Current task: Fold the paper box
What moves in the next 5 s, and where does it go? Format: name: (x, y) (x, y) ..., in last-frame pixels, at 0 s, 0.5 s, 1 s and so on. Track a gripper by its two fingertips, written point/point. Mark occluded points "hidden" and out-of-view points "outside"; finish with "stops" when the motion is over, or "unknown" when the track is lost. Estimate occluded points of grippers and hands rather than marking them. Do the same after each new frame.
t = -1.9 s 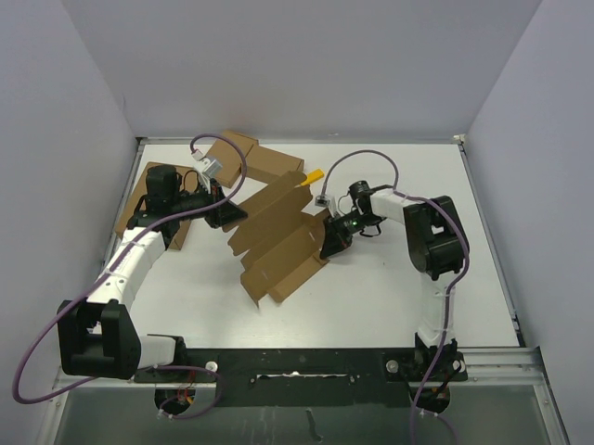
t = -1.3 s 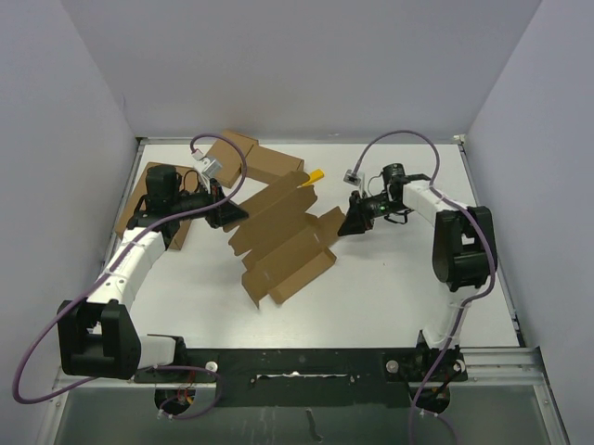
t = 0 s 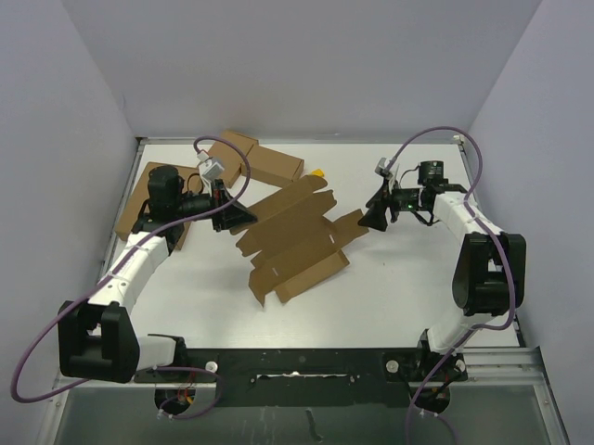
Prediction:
brown cardboard box blank: (292, 237) (292, 237) (292, 237) (292, 237) (291, 237) (289, 236) (290, 242) (300, 242) (298, 228) (300, 238) (302, 250)
robot's left gripper: (257, 216)/(257, 217) (257, 216)/(258, 217) (257, 216)/(258, 217) (257, 216)/(258, 217) (262, 218)/(262, 219) (265, 223)/(265, 224) (267, 229)/(267, 229) (265, 219)/(266, 219) (266, 216)/(267, 216) (262, 227)/(263, 227) (259, 239)/(263, 238)
robot's right gripper: (358, 222)/(365, 206) (358, 224)/(363, 211) (359, 223)/(362, 215) (358, 221)/(358, 219) (351, 221)/(351, 220) (338, 226)/(338, 225) (338, 233)/(339, 231) (354, 218)/(359, 200) (323, 235)/(326, 229) (316, 241)/(319, 239) (316, 248)/(318, 248)

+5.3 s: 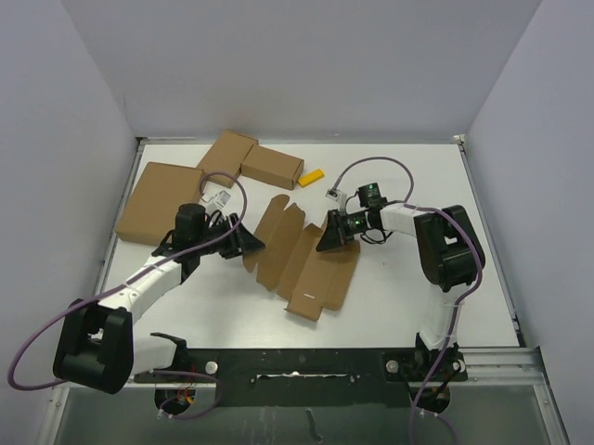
brown cardboard box blank: (303, 259) (305, 261) (310, 225) (328, 245) (334, 252) (327, 246) (328, 246) (321, 231) (313, 213) (315, 203) (323, 198)
robot's left gripper: (258, 247)/(264, 245) (257, 259)/(259, 259) (271, 220)/(272, 221) (287, 237)/(288, 238) (289, 234)/(289, 236) (275, 239)/(284, 259) (276, 220)/(281, 230) (283, 229)/(283, 230) (271, 216)/(272, 217) (298, 222)/(299, 223) (305, 217)/(307, 217)
robot's right gripper: (316, 250)/(318, 249) (315, 249)/(318, 248) (347, 221)/(353, 197) (353, 224)/(359, 196) (351, 219)/(351, 217) (351, 219)/(351, 217) (351, 222)/(350, 220) (351, 222)/(351, 216) (351, 224)/(357, 198) (327, 220)/(336, 216) (328, 210)/(333, 210)

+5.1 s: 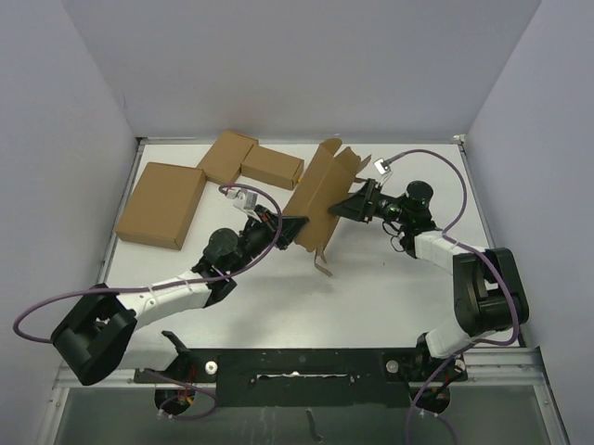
brown cardboard box blank: (324, 197) (327, 197) (327, 199) (306, 193) (288, 202) (284, 213) (288, 222) (293, 235) (297, 244) stops
robot's left gripper: (306, 216)/(308, 217) (310, 217)/(311, 217) (307, 220)/(308, 220) (282, 205)/(283, 205) (254, 199)/(254, 199) (253, 209)/(253, 209) (254, 211)/(254, 212) (259, 222)/(260, 223) stops
robot's right gripper: (328, 209)/(333, 210) (333, 205)/(334, 205) (333, 208)/(333, 208) (334, 214)/(338, 205) (356, 217)/(361, 200) (355, 224)/(365, 204) (355, 226)/(368, 200) (350, 234)/(361, 208) (350, 238)/(355, 217) (350, 241)/(353, 223) (350, 238)/(352, 232)

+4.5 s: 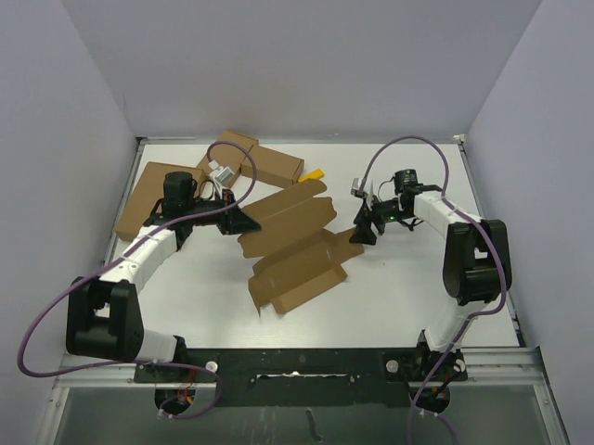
brown cardboard box blank: (297, 244) (297, 242) (292, 236) (288, 233) stops
robot's right gripper: (350, 240)/(353, 223) (350, 237)/(351, 232) (350, 234)/(350, 233) (341, 231)/(342, 230) (336, 232)/(336, 230) (333, 238)/(334, 236) (330, 246)/(331, 239) (335, 245)/(337, 231) (348, 233)/(350, 219) (350, 215)/(352, 214) (333, 241)/(333, 235)

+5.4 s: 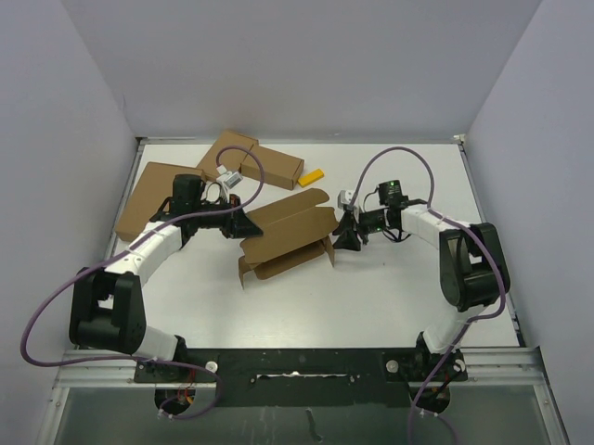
robot's right gripper: (332, 246)/(332, 235) (327, 246)/(328, 235) (319, 242)/(321, 232) (316, 242)/(317, 235) (312, 241)/(315, 232) (312, 237)/(315, 231) (313, 233)/(313, 230) (317, 226)/(318, 223) (317, 235)/(320, 231) (314, 230)/(319, 221) (311, 229)/(315, 223)

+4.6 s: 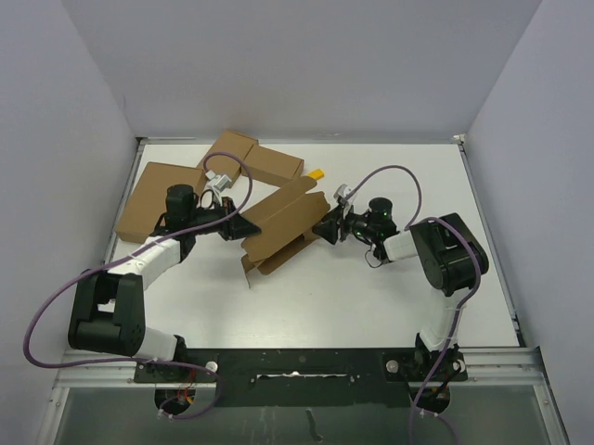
brown cardboard box blank: (283, 225) (283, 225) (280, 215) (289, 223) (298, 235) (300, 240) stops
robot's left gripper: (260, 229)/(261, 229) (261, 227)/(262, 228) (255, 217)/(256, 218) (259, 222)/(260, 222) (269, 229)/(270, 229) (269, 232)/(270, 232) stops
robot's right gripper: (313, 229)/(319, 219) (312, 228)/(314, 224) (312, 209)/(313, 207) (327, 230)/(328, 229) (336, 233)/(337, 231) stops

